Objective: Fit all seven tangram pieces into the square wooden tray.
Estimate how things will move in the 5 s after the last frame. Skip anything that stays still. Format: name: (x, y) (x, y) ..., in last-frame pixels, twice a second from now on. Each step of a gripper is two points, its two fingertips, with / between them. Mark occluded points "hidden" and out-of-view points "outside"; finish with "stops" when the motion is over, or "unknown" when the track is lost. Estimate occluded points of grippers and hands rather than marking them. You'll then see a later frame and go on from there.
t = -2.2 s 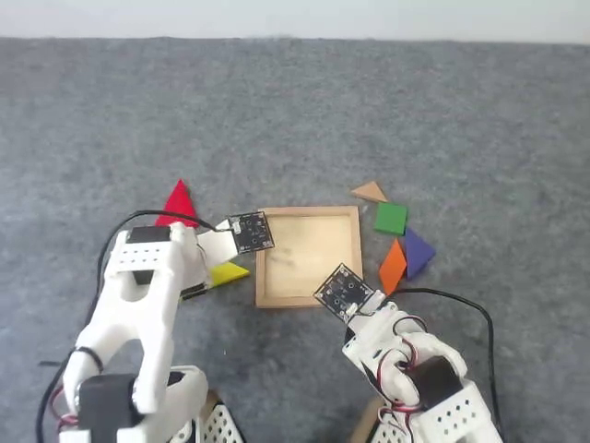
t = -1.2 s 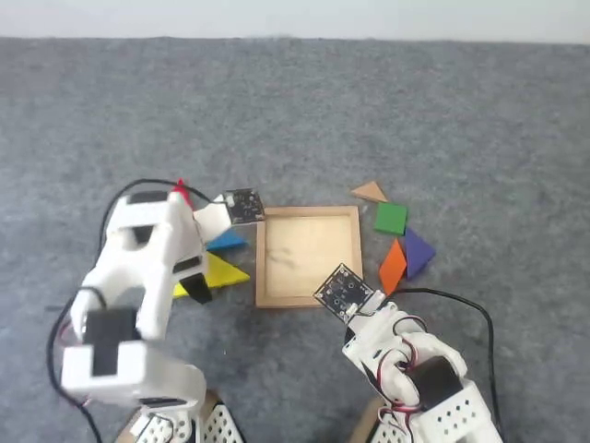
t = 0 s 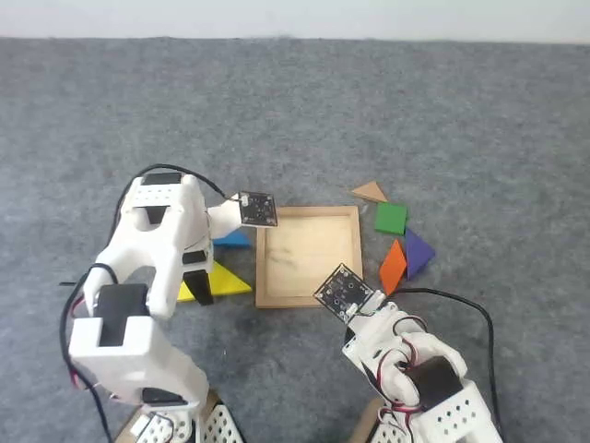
left gripper: (207, 304)/(199, 258) (207, 303)/(199, 258) (206, 299)/(199, 258) (203, 295)/(198, 259) (198, 291)/(195, 260) (201, 312)/(194, 265) (209, 295)/(192, 257) (215, 274)/(187, 245) (208, 253)/(177, 226) (200, 231)/(168, 206) (189, 219)/(156, 199)

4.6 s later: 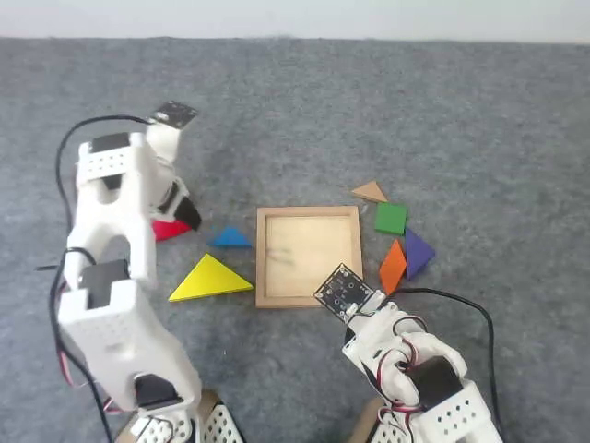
left gripper: (198, 227)/(166, 202) (186, 217)/(153, 198) (184, 208)/(145, 196) (216, 203)/(153, 204) (222, 197)/(153, 208) (209, 189)/(148, 208) (206, 171)/(146, 201) (206, 169)/(151, 193) (202, 185)/(156, 193) (200, 203)/(162, 192) (204, 222)/(168, 193)

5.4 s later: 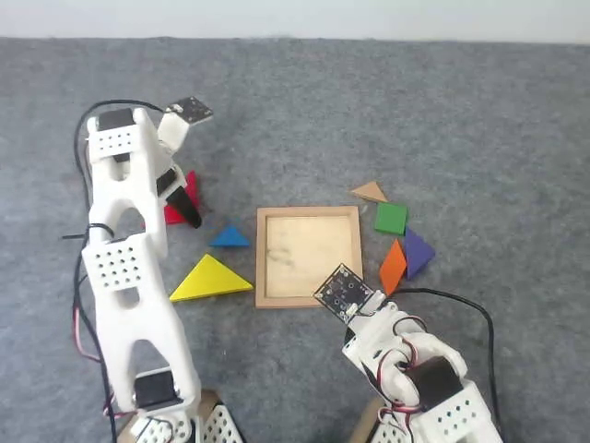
large yellow triangle: (210, 280) (210, 280) (210, 280) (210, 280) (210, 280) (210, 280) (210, 280) (210, 280) (207, 276) (192, 255) (184, 245)
large red triangle: (179, 205) (175, 202) (187, 188) (194, 179) stops
left gripper: (199, 226)/(170, 192) (189, 224)/(169, 189) (181, 214)/(169, 190) (175, 212)/(166, 191) (161, 258)/(151, 233) (201, 313)/(186, 275) (206, 304)/(193, 257) (210, 303)/(197, 253) (208, 302)/(194, 251) (195, 279)/(175, 236) (193, 267)/(165, 229)

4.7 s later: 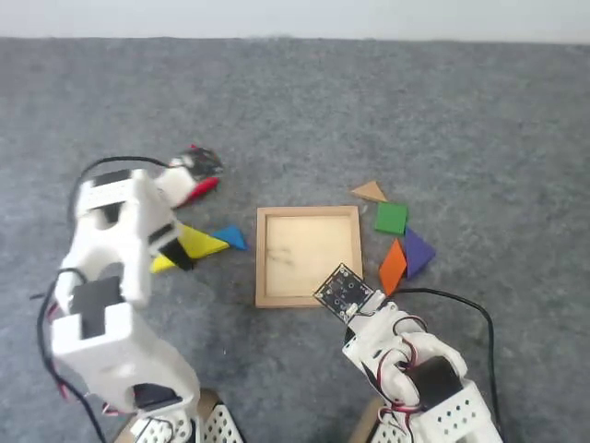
large yellow triangle: (186, 247) (182, 243) (182, 244) (182, 244) (188, 251) (195, 258) stops
left gripper: (190, 269)/(168, 231) (194, 265)/(164, 228) (221, 220)/(184, 214) (174, 224)/(152, 219) (170, 260)/(149, 251) (184, 293)/(158, 275) (217, 288)/(174, 252) (211, 278)/(179, 242) (203, 287)/(178, 244) (199, 285)/(178, 245) (196, 282)/(178, 246)

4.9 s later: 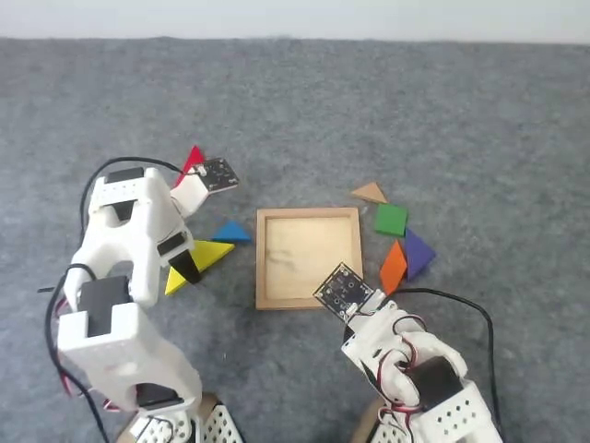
left gripper: (196, 281)/(178, 245) (194, 285)/(179, 250) (199, 290)/(181, 251) (204, 293)/(185, 249) (202, 293)/(185, 248) (198, 294)/(186, 245) (196, 293)/(188, 238) (198, 285)/(189, 238) (200, 277)/(190, 237) stops

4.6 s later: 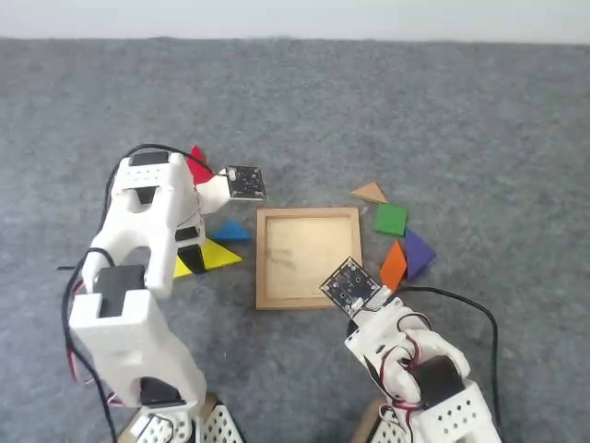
small blue triangle: (231, 233) (232, 232) (232, 232) (232, 232) (232, 232) (232, 232) (232, 232) (233, 232) (234, 232) (235, 226) (235, 220)
left gripper: (200, 273)/(190, 236) (200, 280)/(190, 236) (200, 286)/(189, 236) (202, 289)/(193, 237) (202, 289)/(199, 237) (189, 288)/(192, 239) (172, 293)/(164, 246) (169, 277)/(142, 250) (147, 257)/(126, 253) (194, 245)/(163, 243) (237, 236)/(198, 234)

